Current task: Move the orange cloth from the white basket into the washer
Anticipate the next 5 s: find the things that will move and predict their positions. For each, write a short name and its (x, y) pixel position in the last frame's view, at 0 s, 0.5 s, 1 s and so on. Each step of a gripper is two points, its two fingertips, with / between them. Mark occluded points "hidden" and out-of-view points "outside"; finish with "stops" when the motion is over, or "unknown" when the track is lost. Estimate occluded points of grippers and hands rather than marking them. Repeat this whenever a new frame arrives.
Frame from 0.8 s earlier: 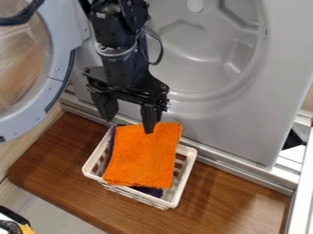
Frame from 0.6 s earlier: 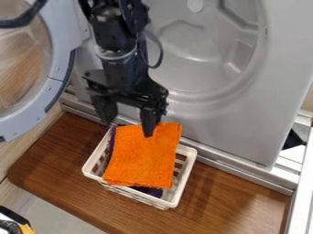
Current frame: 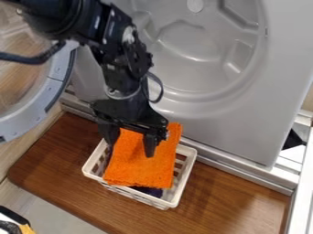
orange cloth: (143, 155) (146, 157) (148, 158) (147, 157) (137, 144) (145, 116) (171, 78) (186, 65) (195, 59) (192, 62) (192, 62)
black robot gripper: (111, 145)/(149, 157) (125, 166)/(159, 176) (134, 172)/(151, 178) (135, 173)/(145, 177) (123, 158)/(133, 162) (130, 132)/(140, 136) (155, 94)/(165, 98) (172, 82)/(181, 85) (179, 78)/(195, 81) (165, 85)/(198, 93) (149, 104)/(183, 114)

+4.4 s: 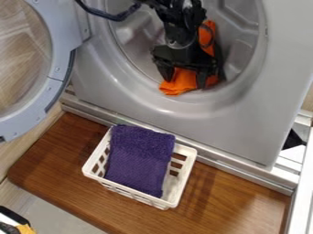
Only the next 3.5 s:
black robot gripper: (168, 82)/(201, 89) (152, 100)/(186, 110) (136, 119)/(171, 130) (121, 138)/(157, 151) (117, 142)/(154, 156) stops

